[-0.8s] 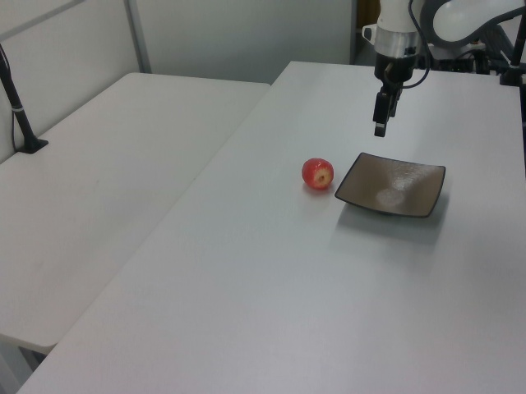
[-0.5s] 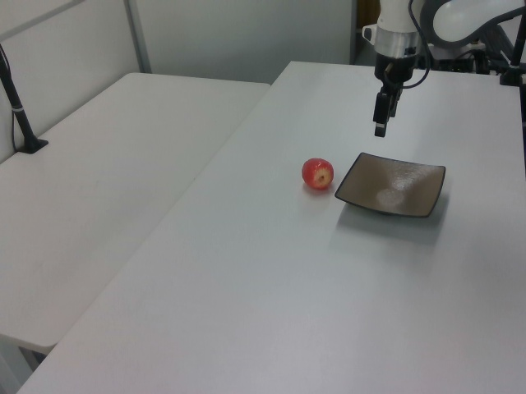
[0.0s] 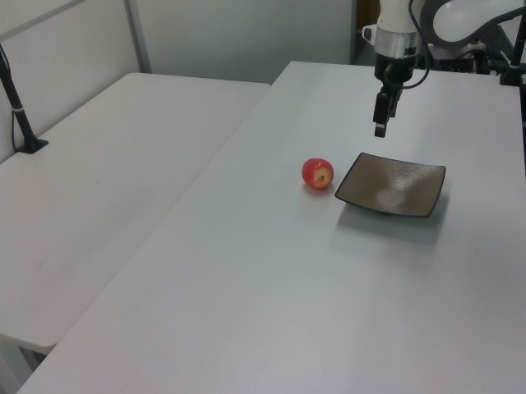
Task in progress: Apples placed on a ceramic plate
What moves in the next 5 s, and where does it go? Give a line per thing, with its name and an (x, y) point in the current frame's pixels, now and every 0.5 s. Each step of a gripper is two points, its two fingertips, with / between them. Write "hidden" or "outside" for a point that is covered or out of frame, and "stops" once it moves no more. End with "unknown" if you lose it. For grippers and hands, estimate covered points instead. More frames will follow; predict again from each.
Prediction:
red apple: (317, 174) (317, 174) (317, 174) (317, 174) (317, 174) (317, 174) (317, 174) (319, 173) (319, 173) (315, 158) (329, 144)
gripper: (389, 118)/(379, 136) (390, 118)/(378, 136) (372, 118)/(349, 130) (351, 133)/(318, 136) (340, 149)/(306, 148) (334, 156)/(301, 155) (337, 164)/(303, 163) (338, 169)/(305, 169) (333, 171)/(308, 171) (329, 160)/(304, 160) (342, 139)/(318, 139)

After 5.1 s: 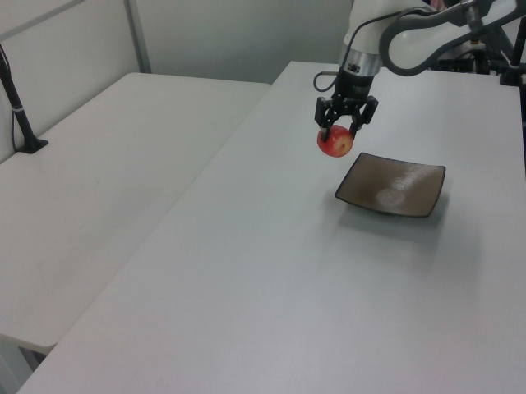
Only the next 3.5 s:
red apple: (334, 141) (355, 153) (378, 181) (381, 175) (403, 183) (392, 181) (383, 179) (400, 182)
gripper: (349, 139)/(325, 141) (369, 149)/(346, 154) (374, 147)/(343, 154) (374, 147)/(343, 154) (372, 143)/(344, 153) (380, 136)/(366, 153) (384, 122)/(373, 139) (390, 104)/(379, 121)

